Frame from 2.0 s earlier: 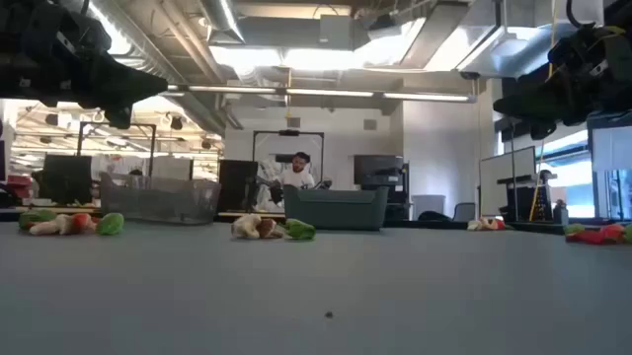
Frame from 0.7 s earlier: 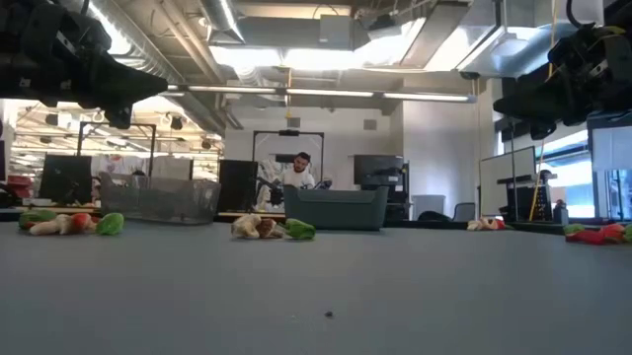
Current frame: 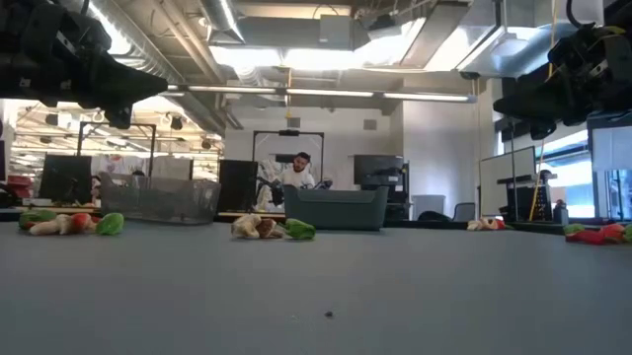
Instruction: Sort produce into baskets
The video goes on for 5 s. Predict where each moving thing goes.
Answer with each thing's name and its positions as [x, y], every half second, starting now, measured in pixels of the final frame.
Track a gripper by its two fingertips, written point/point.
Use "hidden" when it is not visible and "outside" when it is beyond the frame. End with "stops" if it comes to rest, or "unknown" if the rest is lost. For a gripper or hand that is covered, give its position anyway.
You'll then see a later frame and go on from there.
robot's left gripper: [166, 85]/[166, 84] [169, 84]/[169, 84] [165, 35]/[165, 34] [197, 53]/[197, 53] [235, 72]/[235, 72] [240, 102]/[240, 102] [265, 108]/[266, 108] [273, 86]/[273, 86] [265, 131]/[270, 124] [262, 171]/[265, 170] [257, 202]/[257, 203]
robot's right gripper: [496, 106]/[495, 108] [496, 106]/[495, 108] [496, 104]/[495, 105] [497, 107]/[496, 109] [486, 98]/[485, 99] [481, 97]/[481, 98] [484, 91]/[483, 93] [487, 89]/[486, 91] [491, 85]/[490, 88] [481, 102]/[480, 104] [476, 110]/[476, 112]

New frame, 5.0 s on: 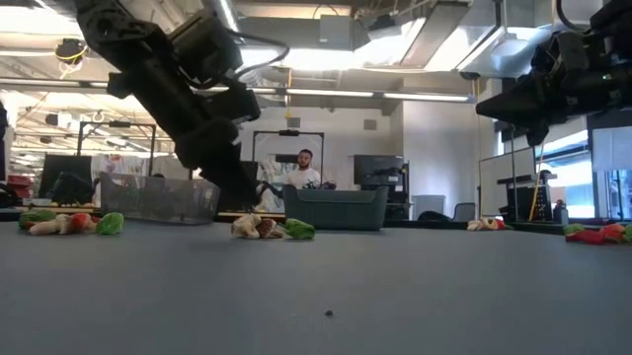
small cream mushroom: [263, 228] [263, 228] [260, 230] [282, 209] [310, 172] [328, 144] [320, 157] [313, 184] [312, 195] hidden hidden
robot's left gripper: [257, 202]/[257, 203] [255, 211]/[255, 214] [259, 222]/[259, 224] [263, 219]/[263, 220] [313, 159]/[314, 159] [321, 131]/[323, 130] [318, 151]/[319, 151] [311, 179]/[313, 179] [308, 189]/[311, 190] [308, 180]/[315, 181] [315, 132]/[321, 131]

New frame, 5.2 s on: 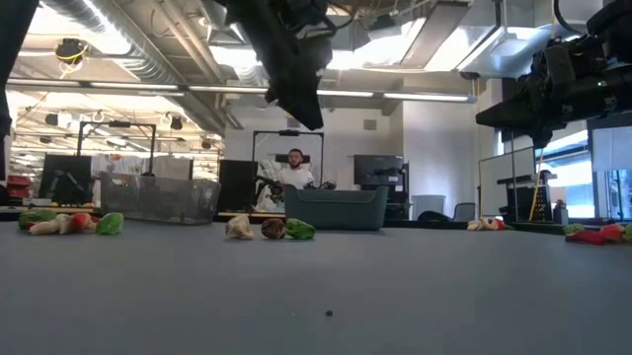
off-white garlic bulb: [239, 227] [239, 227] [232, 227] [225, 228] [221, 228] [219, 228] [220, 228] [228, 219] [279, 161] [310, 153] [316, 166]
robot's left gripper: [314, 126]/[319, 124] [287, 147]/[289, 146] [257, 189]/[249, 191] [255, 215]/[245, 220] [241, 232]/[234, 236] [247, 207]/[241, 210] [227, 227]/[217, 233] [228, 232]/[222, 235] [287, 160]/[286, 161] [312, 150]/[315, 149] [317, 170]/[322, 170]

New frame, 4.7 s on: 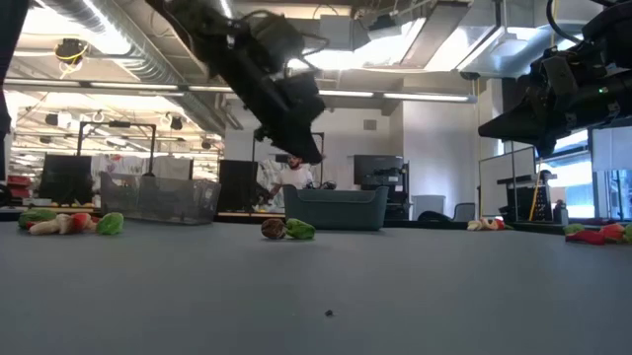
off-white garlic bulb: [315, 158] [316, 173] hidden hidden hidden hidden hidden hidden hidden hidden hidden
round dark brown vegetable: [274, 229] [274, 229] [274, 229] [274, 229] [274, 229] [274, 229] [274, 229] [275, 222] [275, 216] [294, 161] [313, 129]
robot's left gripper: [315, 161]/[319, 161] [315, 174]/[320, 174] [309, 173]/[322, 172] [318, 147]/[329, 145] [309, 157]/[313, 155] [281, 191]/[281, 193] [276, 221]/[276, 225] [277, 231]/[277, 233] [281, 215]/[280, 217] [301, 159]/[303, 159] [319, 128]/[323, 127]

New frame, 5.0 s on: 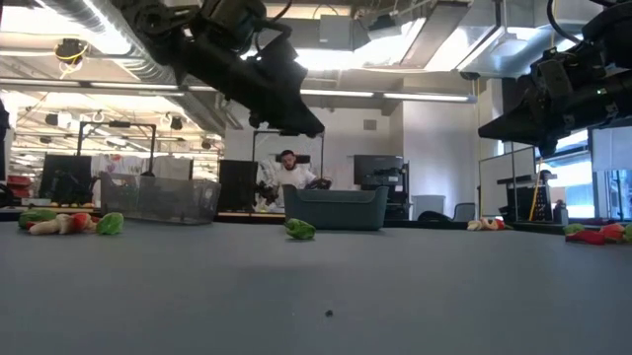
round dark brown vegetable: [313, 129] [315, 144] [318, 160] [317, 175] hidden hidden hidden hidden hidden hidden hidden
robot's left gripper: [319, 128]/[323, 127] [310, 138]/[314, 137] [320, 161]/[324, 160] [319, 175]/[323, 175] [319, 166]/[331, 164] [317, 132]/[326, 128] [261, 132]/[267, 127] [196, 162]/[204, 160] [146, 184]/[153, 183] [123, 192]/[126, 195] [114, 217]/[112, 224]

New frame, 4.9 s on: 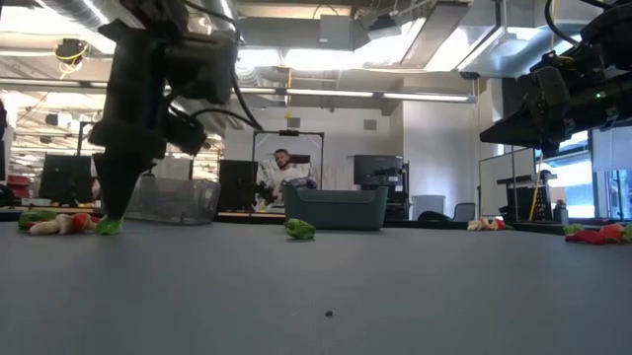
light green brussels sprout: [111, 224] [145, 207] [179, 190] [217, 176] [261, 165] [297, 158] [298, 169] [300, 180] hidden hidden hidden
robot's left gripper: [115, 212]/[114, 219] [109, 226]/[107, 229] [160, 204]/[159, 205] [236, 175]/[238, 174] [279, 164]/[283, 163] [300, 155]/[305, 153] [302, 172]/[307, 171] [301, 180]/[306, 180] [297, 181]/[306, 180] [294, 170]/[303, 170] [271, 153]/[278, 152]

